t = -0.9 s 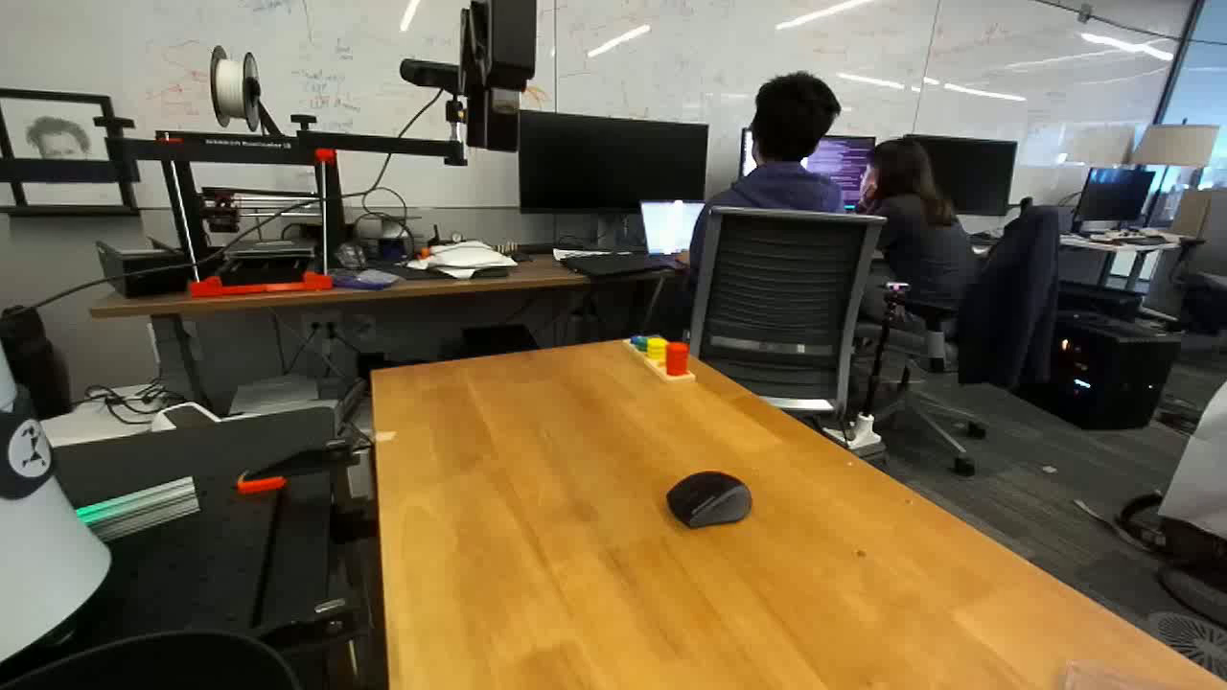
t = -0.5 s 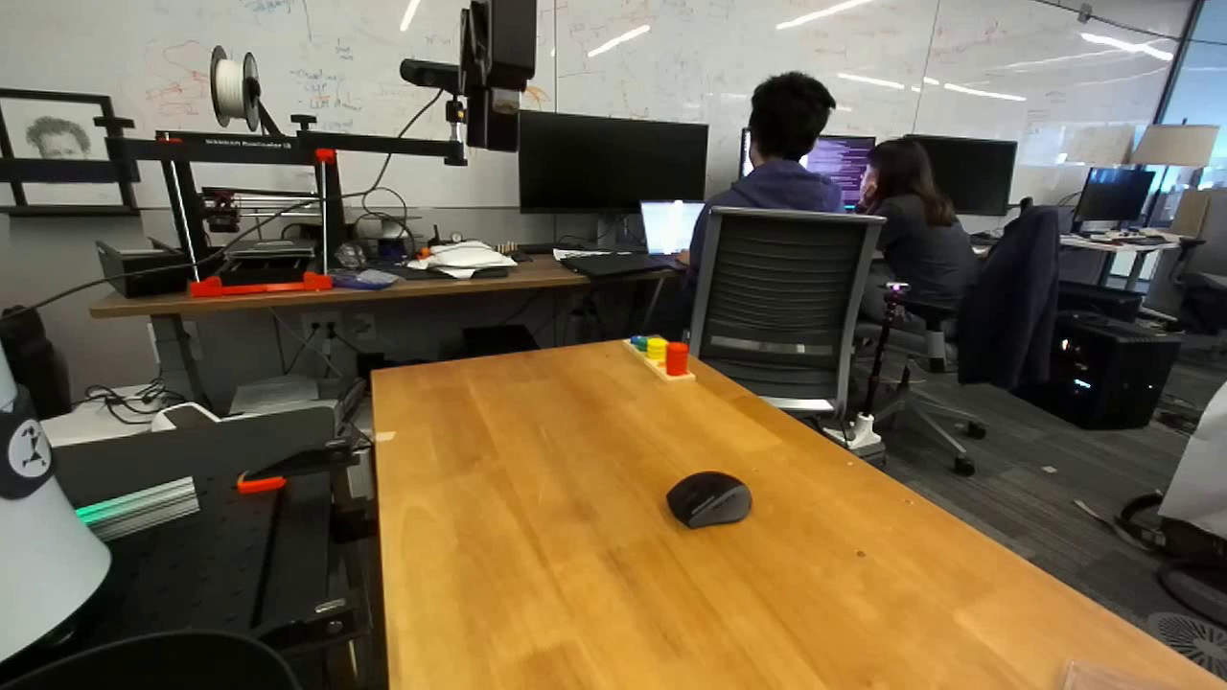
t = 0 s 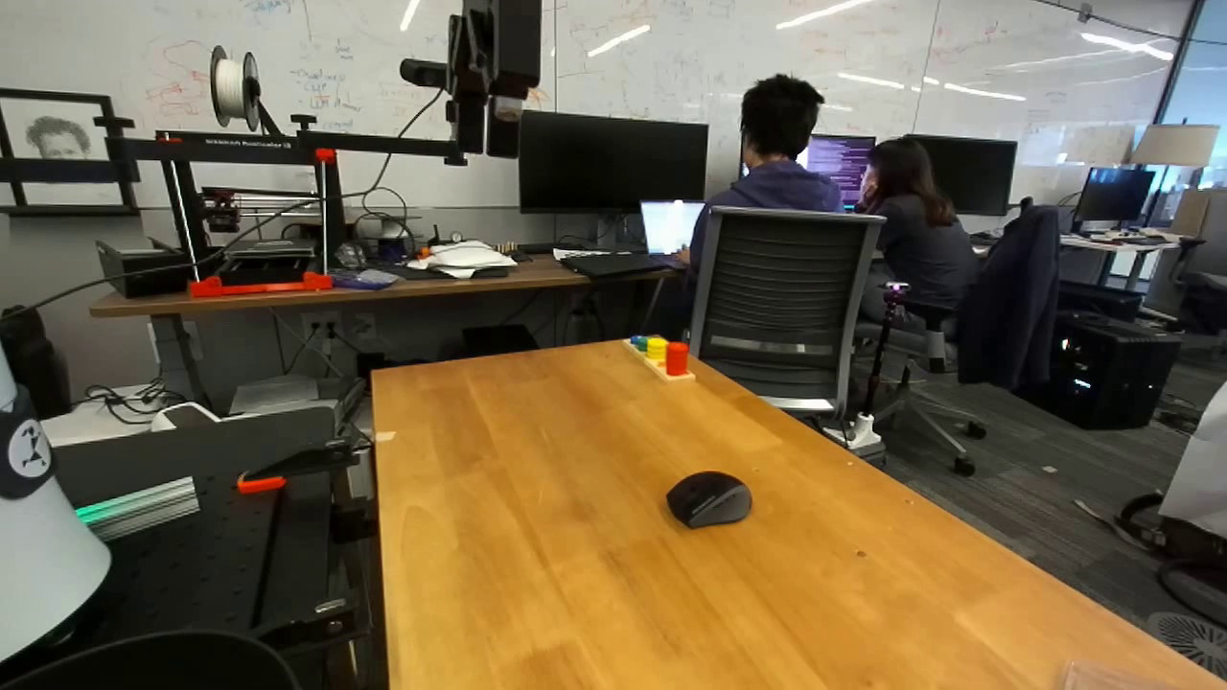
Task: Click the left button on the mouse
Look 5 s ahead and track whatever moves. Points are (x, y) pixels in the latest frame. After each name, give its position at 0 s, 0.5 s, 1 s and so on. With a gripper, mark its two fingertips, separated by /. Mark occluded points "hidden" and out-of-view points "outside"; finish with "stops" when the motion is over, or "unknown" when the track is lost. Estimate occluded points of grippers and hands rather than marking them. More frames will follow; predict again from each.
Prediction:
gripper: (504, 157)/(472, 155) (603, 169)/(539, 174) (729, 188)/(678, 195) (768, 258)/(762, 258) (753, 356)/(752, 356) (722, 430)/(721, 429) (695, 458)/(695, 458) (699, 479)/(699, 478) (695, 497)/(694, 496) (697, 495)/(697, 495) (702, 470)/(702, 469)

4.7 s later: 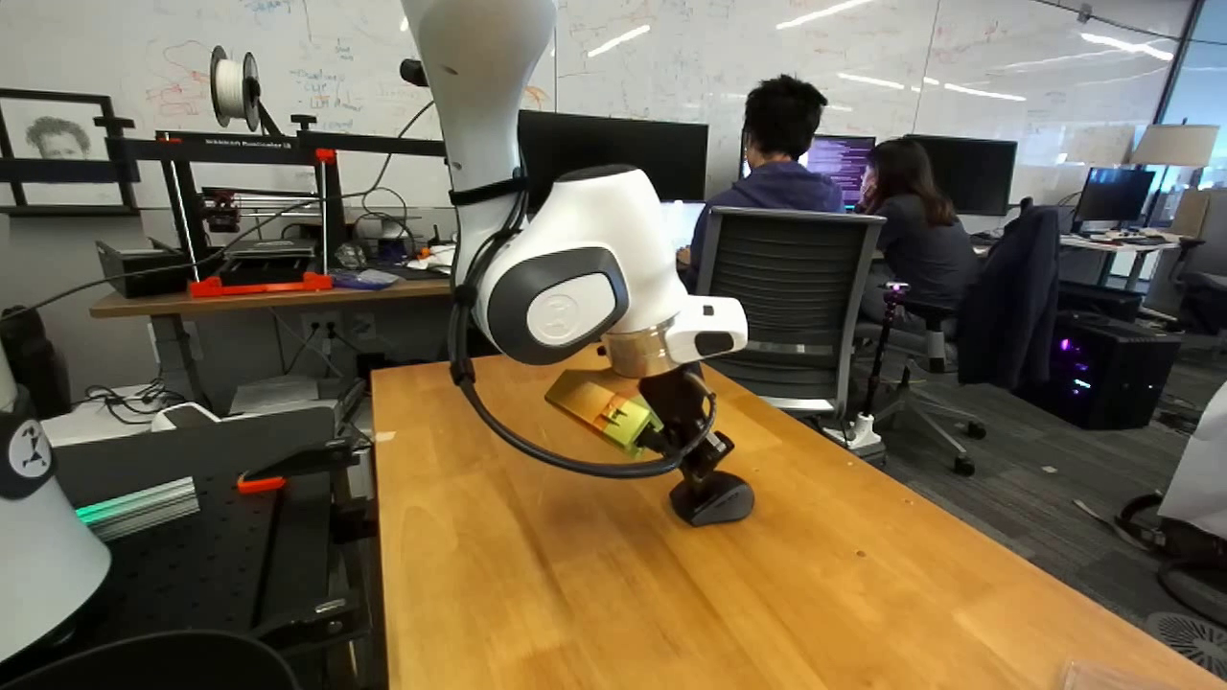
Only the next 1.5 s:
gripper: (698, 490)/(697, 489) (710, 452)/(709, 451) (717, 366)/(717, 366) (678, 289)/(678, 289)

